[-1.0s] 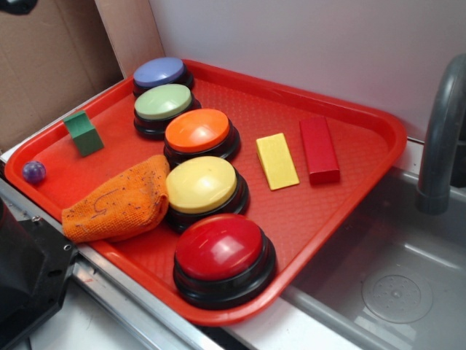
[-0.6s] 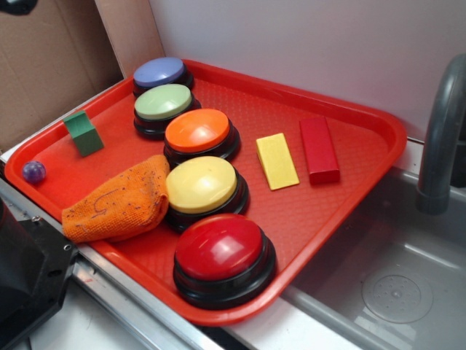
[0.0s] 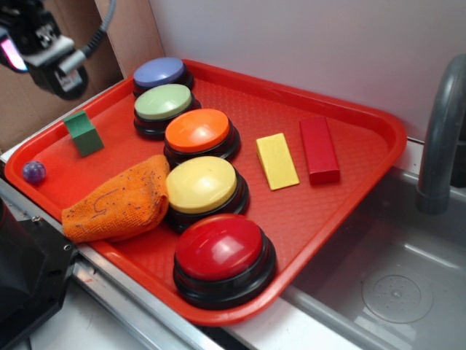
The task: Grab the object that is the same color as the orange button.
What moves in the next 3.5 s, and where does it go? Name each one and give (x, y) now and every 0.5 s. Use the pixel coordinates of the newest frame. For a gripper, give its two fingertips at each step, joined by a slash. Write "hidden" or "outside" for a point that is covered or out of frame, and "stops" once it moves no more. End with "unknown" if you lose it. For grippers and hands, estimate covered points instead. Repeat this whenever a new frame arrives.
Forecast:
orange cloth: (122, 203) (122, 203) (122, 203) (123, 204) (122, 206) (120, 200) (115, 183) (112, 139)
robot's right gripper: (37, 72)/(75, 90) (69, 141)/(105, 165) (81, 172)/(118, 200) (93, 187)/(126, 217) (96, 200)/(120, 220) (101, 206)/(112, 215) (92, 180)/(102, 186) (89, 118)/(101, 122)

